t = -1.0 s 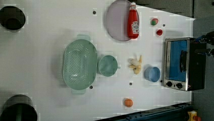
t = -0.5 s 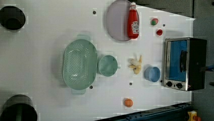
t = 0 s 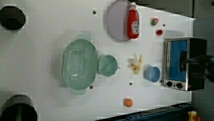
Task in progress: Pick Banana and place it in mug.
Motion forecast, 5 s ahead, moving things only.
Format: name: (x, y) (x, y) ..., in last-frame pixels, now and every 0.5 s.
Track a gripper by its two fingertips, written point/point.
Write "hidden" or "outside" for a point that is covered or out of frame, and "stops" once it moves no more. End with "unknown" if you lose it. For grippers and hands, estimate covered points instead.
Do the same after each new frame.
peeled toy banana: (136, 65) (136, 65) (136, 65) (136, 66) (139, 67) (147, 69) (171, 65) (168, 71) (135, 80) (117, 74) (107, 70)
black robot gripper: (182, 62)/(193, 75) (152, 67)/(162, 74) (140, 64)/(144, 65) (135, 65)/(137, 65) (136, 66)/(139, 67) (145, 68)/(148, 68) (170, 64)/(173, 64) (167, 70)/(171, 70) (133, 79)/(137, 79) (116, 73)/(119, 73) (106, 69)/(110, 68)

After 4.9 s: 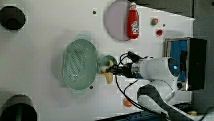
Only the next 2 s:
peeled toy banana: (107, 72) (107, 66) stops
black robot gripper: (106, 70)/(109, 70) (109, 65)/(114, 63) (142, 66)/(151, 72) (167, 67)/(177, 79) outside

